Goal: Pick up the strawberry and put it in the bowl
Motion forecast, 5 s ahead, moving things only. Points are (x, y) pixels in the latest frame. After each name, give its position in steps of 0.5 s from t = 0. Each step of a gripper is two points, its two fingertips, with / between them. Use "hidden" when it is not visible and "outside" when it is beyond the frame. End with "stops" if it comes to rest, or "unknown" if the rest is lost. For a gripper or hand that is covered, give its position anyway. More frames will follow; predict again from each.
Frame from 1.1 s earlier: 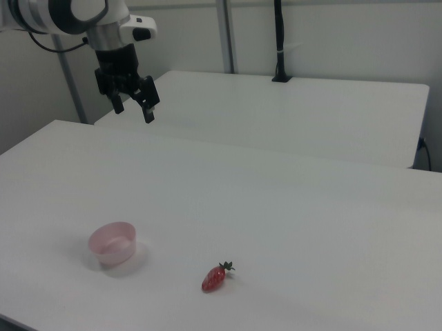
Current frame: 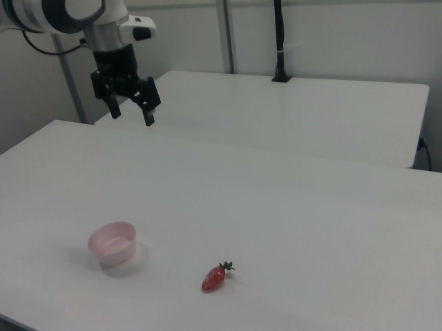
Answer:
red strawberry: (216, 277) (216, 277) (216, 277) (216, 277) (214, 278) (178, 264) (140, 250) (118, 242) stops
gripper: (150, 124)/(119, 118) (185, 178)/(151, 174) (215, 241)/(183, 232) (226, 279)/(199, 264) (224, 288)/(207, 277) (178, 233)/(166, 229) (121, 228)/(108, 227) (126, 232)/(105, 230) (120, 170)/(96, 167) (132, 136)/(107, 127) (159, 129)/(131, 121)

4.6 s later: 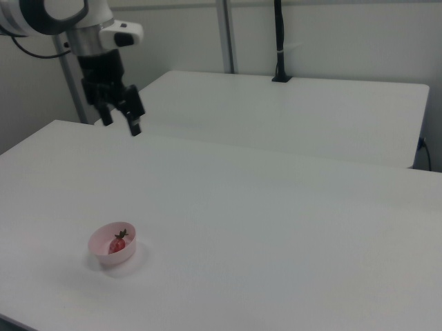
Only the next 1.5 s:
gripper: (137, 133)/(112, 124) (159, 130)/(131, 122) (167, 129)/(137, 123) (170, 130)/(140, 124)

